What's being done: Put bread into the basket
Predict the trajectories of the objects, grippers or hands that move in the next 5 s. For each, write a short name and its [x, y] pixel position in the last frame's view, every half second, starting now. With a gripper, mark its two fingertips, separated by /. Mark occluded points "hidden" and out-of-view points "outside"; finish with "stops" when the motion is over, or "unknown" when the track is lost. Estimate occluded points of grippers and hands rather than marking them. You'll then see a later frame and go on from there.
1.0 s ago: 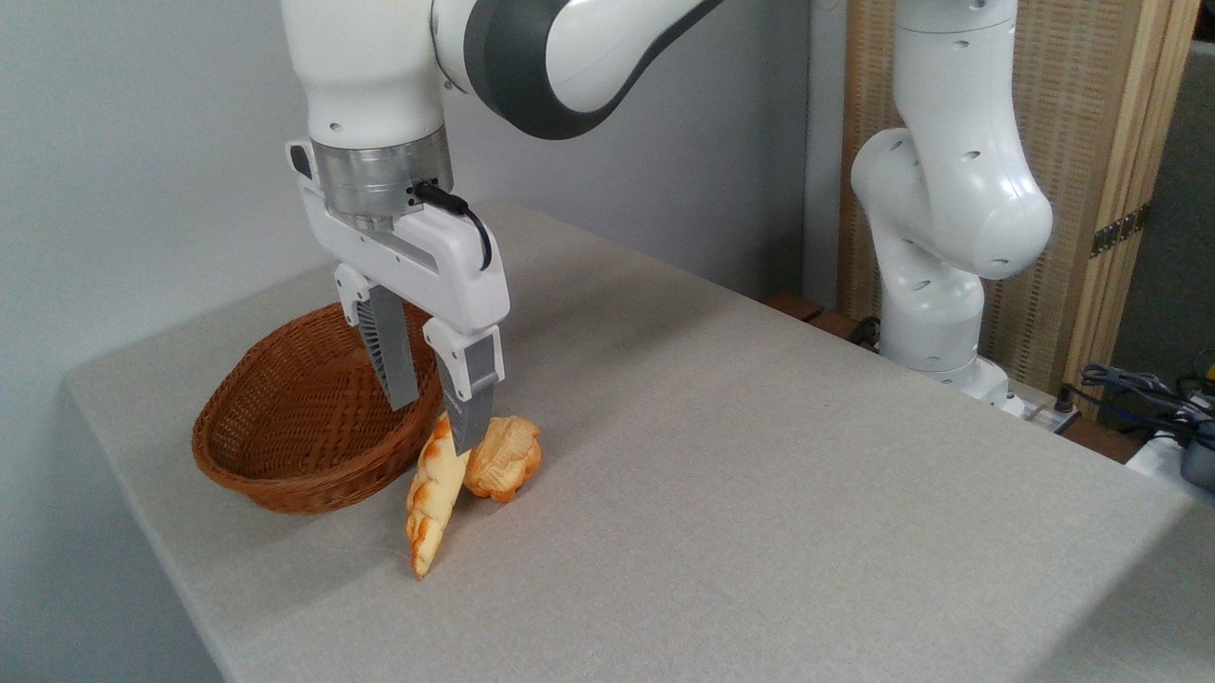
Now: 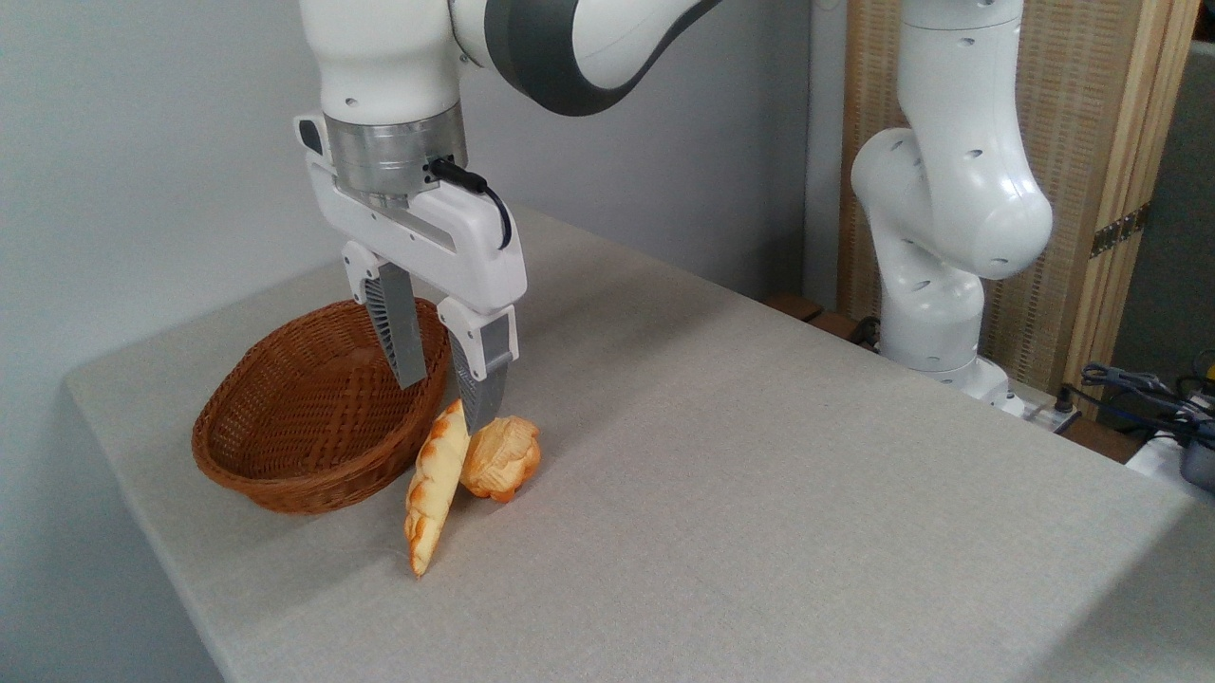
round bread roll: [499, 457] [499, 457] [499, 457] [498, 458] [507, 458] [520, 457] [526, 457] [545, 445] [498, 394] [433, 381] [390, 406]
long braided bread: [437, 486] [438, 483] [438, 483] [437, 484] [437, 483] [441, 484] [446, 488] [464, 493] [475, 495] stops
robot gripper: [412, 383]/[478, 429] [427, 389]/[488, 434] [453, 401]/[510, 442] [486, 422]/[543, 459] [488, 439]/[544, 480] [490, 445]/[541, 485] [497, 448]/[537, 479] [517, 438]/[548, 461] [472, 385]/[499, 407] [402, 358]/[439, 385] [352, 362]/[401, 397]

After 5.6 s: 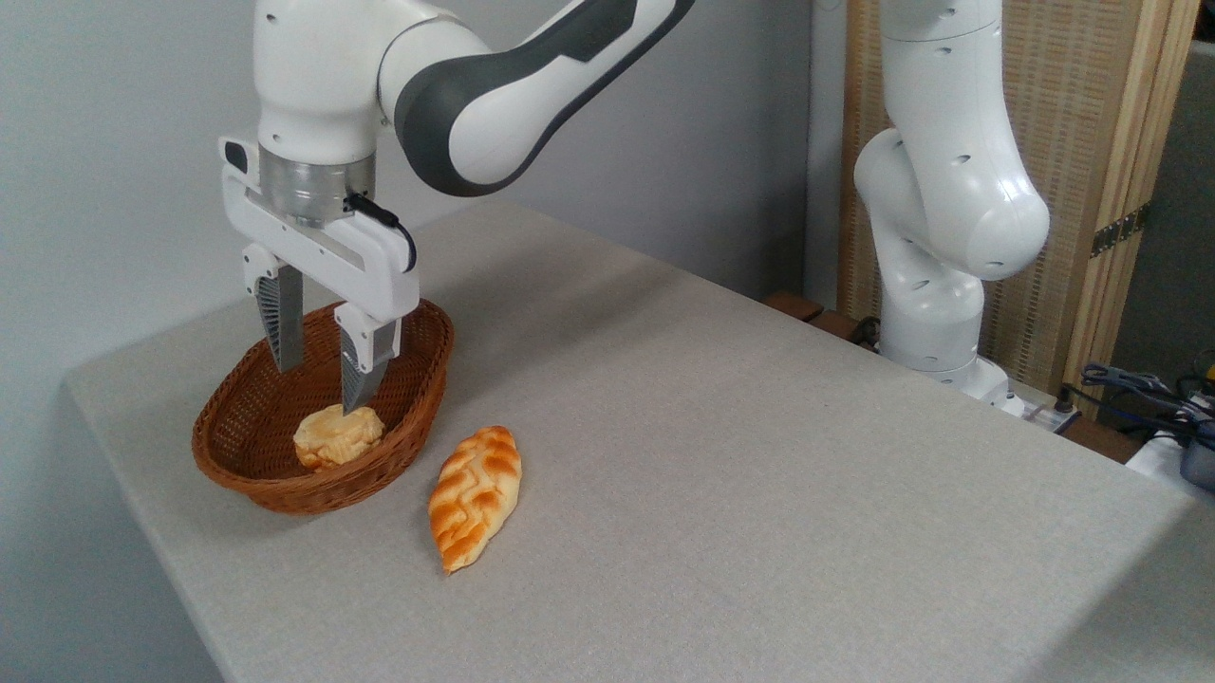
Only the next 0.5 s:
robot gripper: [291, 368]/[355, 412] [359, 383]/[425, 421]

